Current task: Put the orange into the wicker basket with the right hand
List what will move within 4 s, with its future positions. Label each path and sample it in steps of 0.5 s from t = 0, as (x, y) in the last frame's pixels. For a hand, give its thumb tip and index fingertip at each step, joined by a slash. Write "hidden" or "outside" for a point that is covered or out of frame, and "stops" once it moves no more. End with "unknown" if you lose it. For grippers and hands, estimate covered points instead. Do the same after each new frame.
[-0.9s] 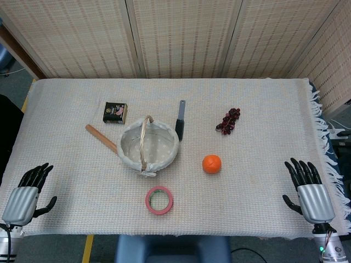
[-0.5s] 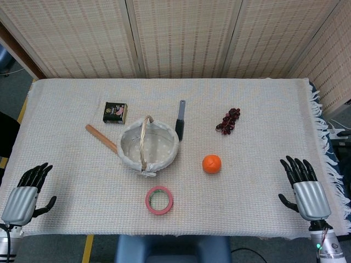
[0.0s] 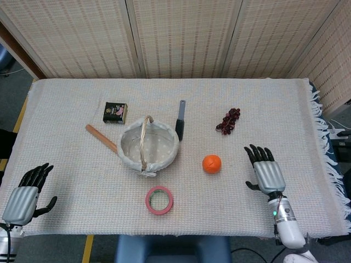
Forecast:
orange: (212, 164) (212, 164) (211, 164) (203, 158) (179, 147) (169, 144) (163, 142) (140, 154) (138, 149)
right robot hand: (247, 182)/(245, 147) (213, 180)/(211, 147) (205, 174)/(203, 145) (196, 167)/(196, 140) (172, 156)/(170, 132) (161, 153)/(160, 133) (156, 153)/(152, 122) (171, 156)/(166, 122) (220, 173)/(213, 138)

